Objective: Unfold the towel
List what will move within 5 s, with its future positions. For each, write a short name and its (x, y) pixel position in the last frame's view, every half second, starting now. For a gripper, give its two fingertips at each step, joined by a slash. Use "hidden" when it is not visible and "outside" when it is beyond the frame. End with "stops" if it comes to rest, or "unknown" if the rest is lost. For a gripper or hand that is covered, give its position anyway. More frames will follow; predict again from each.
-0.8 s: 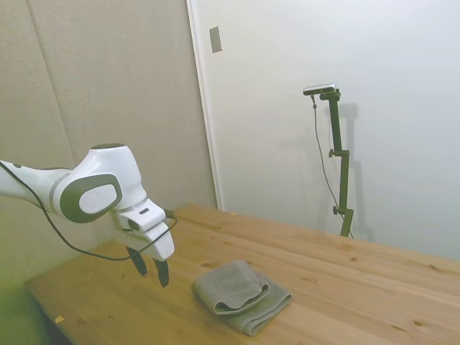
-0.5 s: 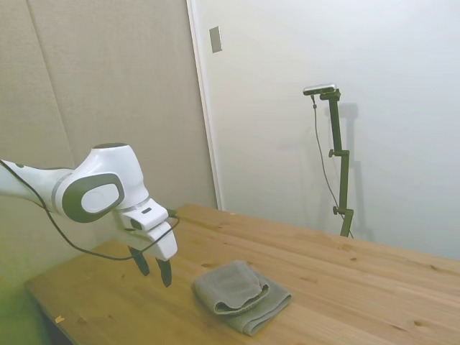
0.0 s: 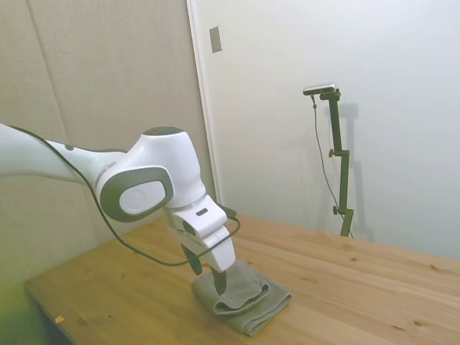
gray towel: (241, 296) (241, 296) (241, 296) (241, 296) (241, 296) (240, 296) (237, 290) (230, 278) (228, 280) (228, 284) (229, 287)
gripper: (223, 292)/(202, 273) (237, 315)/(215, 289) (235, 316)/(212, 289) (234, 321)/(212, 294) (231, 315)/(215, 296) (228, 303)/(223, 297) (215, 252)/(215, 252) (192, 227)/(192, 227) (183, 232)/(183, 232) (179, 239)/(179, 239) (188, 249)/(177, 244)

